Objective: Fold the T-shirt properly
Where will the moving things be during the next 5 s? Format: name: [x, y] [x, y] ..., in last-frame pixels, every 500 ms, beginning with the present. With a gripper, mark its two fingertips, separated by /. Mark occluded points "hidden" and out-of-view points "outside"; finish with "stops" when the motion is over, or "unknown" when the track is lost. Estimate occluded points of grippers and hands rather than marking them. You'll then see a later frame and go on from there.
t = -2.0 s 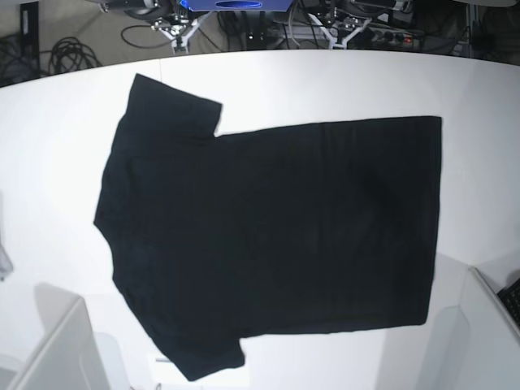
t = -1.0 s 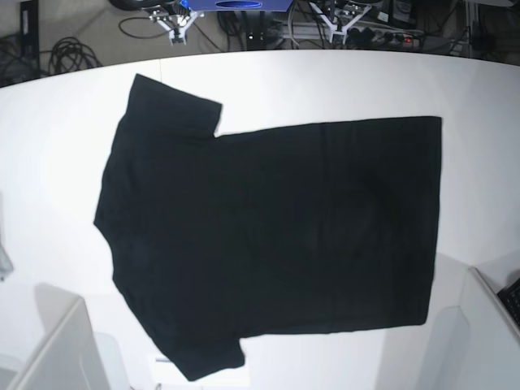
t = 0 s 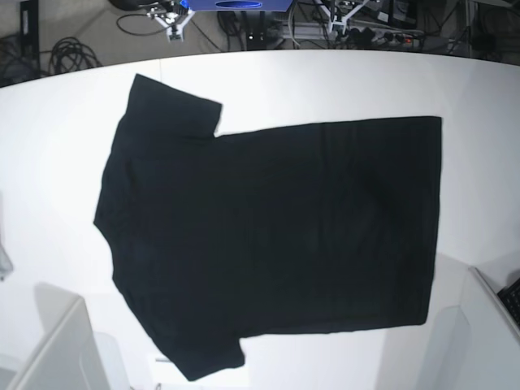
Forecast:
robot's left gripper: [331, 0]/[331, 0] outside outside [392, 10]/[392, 10] [424, 41]/[423, 41] [448, 77]/[425, 78] [471, 94]/[443, 100] [460, 97]/[434, 105] [460, 102]/[428, 113] [446, 119]/[416, 132] [435, 133]/[414, 144]
robot's right gripper: [181, 8]/[181, 8] outside [128, 8]/[128, 8] [72, 38]/[72, 38] [77, 106]/[77, 106] [102, 141]/[94, 135] [113, 144]/[99, 131] [132, 137]/[118, 125] [128, 126]/[128, 126] stops

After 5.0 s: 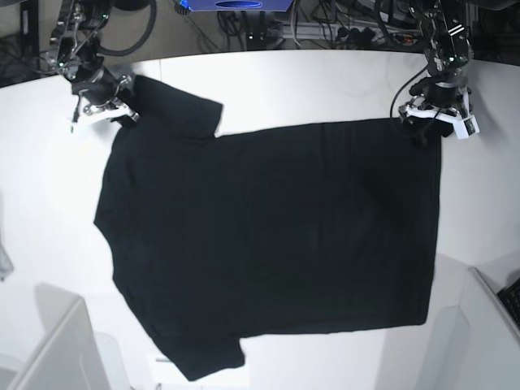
black T-shirt: [263, 228] [263, 219] [261, 196] [260, 186] [262, 193] [263, 202] [265, 214] [265, 220] stops
robot's left gripper: [435, 133]/[414, 144] [423, 129]/[423, 129] [424, 97]/[423, 97] [419, 94]/[419, 94] [414, 124]/[413, 125] [415, 140]/[414, 140] [418, 153]/[417, 153] [418, 167]/[417, 168] [417, 178]/[417, 179] [418, 178]/[417, 178] [422, 178]/[421, 178]
robot's right gripper: [129, 124]/[129, 124] [129, 116]/[129, 116] [128, 85]/[128, 85] [115, 96]/[115, 95] [117, 139]/[117, 139] [123, 178]/[123, 178] [130, 202]/[130, 202] [132, 217]/[132, 217] [141, 225]/[141, 225] [133, 222]/[133, 222] [130, 223]/[130, 223]

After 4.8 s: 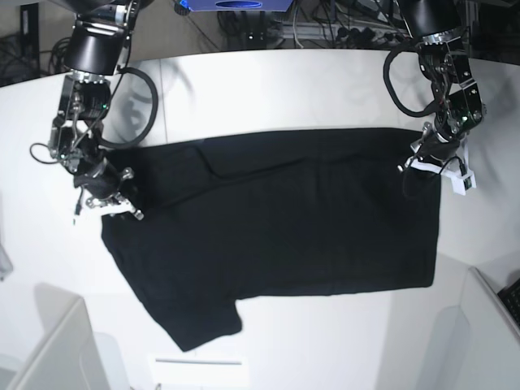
black T-shirt: [265, 222] [265, 225] [265, 225] [265, 225] [264, 225] [263, 225] [263, 225] [263, 224] [265, 201] [264, 176] [262, 158]
robot's left gripper: [418, 178]/[417, 179] [431, 181]/[431, 182] [429, 176]/[429, 177] [475, 181]/[450, 201] [464, 119]/[441, 138] [460, 124]/[440, 145] [445, 150]/[428, 168] [430, 155]/[429, 156] [436, 131]/[435, 132] [441, 105]/[440, 106] [438, 90]/[437, 91]
robot's right gripper: [132, 223]/[132, 223] [125, 225]/[125, 225] [125, 224]/[125, 224] [100, 211]/[91, 198] [107, 160]/[99, 142] [96, 171]/[90, 153] [95, 171]/[89, 153] [94, 161]/[93, 160] [84, 146]/[84, 145] [82, 109]/[82, 108] [77, 87]/[77, 85]

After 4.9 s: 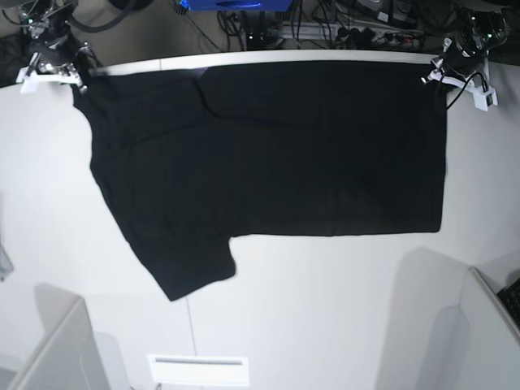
robot's left gripper: [438, 93]/[437, 94] [438, 89]/[437, 90] [477, 98]/[450, 113] [485, 134]/[472, 142] [481, 141]/[481, 142] [484, 137]/[478, 141] [489, 135]/[472, 146] [497, 155]/[483, 168] [479, 198]/[460, 218] [457, 220]/[434, 236] [451, 221]/[427, 238]
robot's right gripper: [76, 90]/[76, 89] [77, 85]/[77, 84] [64, 97]/[57, 84] [85, 165]/[75, 154] [118, 244]/[106, 235] [140, 266]/[119, 256] [153, 264]/[131, 257] [140, 258]/[139, 258] stops

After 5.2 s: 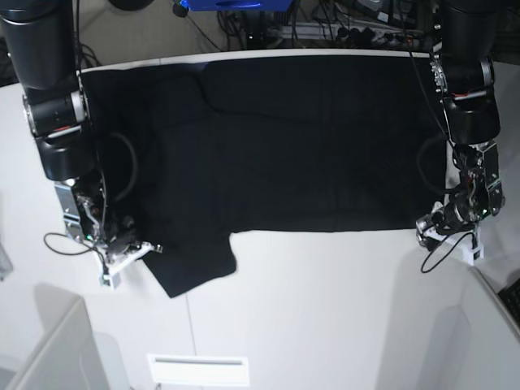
black T-shirt: [262, 154] [262, 154] [262, 154] [261, 155] [261, 153] [258, 148] [255, 136] [255, 130] [258, 122] [261, 115] [262, 115]
robot's left gripper: [445, 227]/[420, 242] [437, 230]/[428, 235] [429, 233]/[428, 234] [428, 248]/[427, 248] [453, 230]/[452, 231] [442, 201]/[441, 201] [437, 173]/[436, 174] [434, 159]/[433, 159] [444, 150]/[442, 150] [447, 143]/[445, 143] [446, 132]/[445, 133]
robot's right gripper: [140, 258]/[139, 258] [140, 258]/[139, 258] [139, 259]/[138, 259] [135, 267]/[135, 266] [125, 258]/[125, 258] [119, 244]/[119, 244] [107, 219]/[107, 219] [110, 195]/[109, 195] [86, 182]/[86, 182] [99, 150]/[99, 150] [94, 141]/[94, 141]

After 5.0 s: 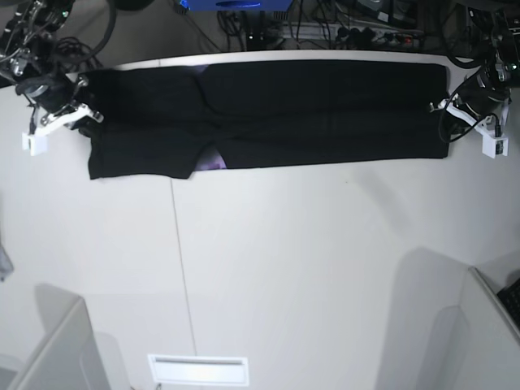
black T-shirt: [262, 115] [262, 115] [262, 114] [262, 113] [262, 114] [262, 114] [263, 115] [265, 121] [265, 142] [265, 147] [265, 147]
robot's left gripper: [446, 132]/[445, 133] [451, 136]/[450, 136] [451, 135]/[450, 135] [448, 123]/[447, 123] [457, 123]/[439, 124] [439, 139]/[439, 139] [424, 132]/[424, 132] [423, 125]/[423, 125] [423, 162]/[423, 162] [443, 175]/[443, 175] [477, 144]/[454, 163]
robot's right gripper: [94, 141]/[94, 141] [92, 143]/[92, 143] [92, 136]/[92, 136] [94, 124]/[94, 124] [89, 128]/[78, 121] [111, 157]/[111, 157] [104, 164]/[104, 164] [107, 145]/[106, 145] [107, 162]/[107, 162] [103, 161]/[103, 161] [107, 153]/[107, 152]

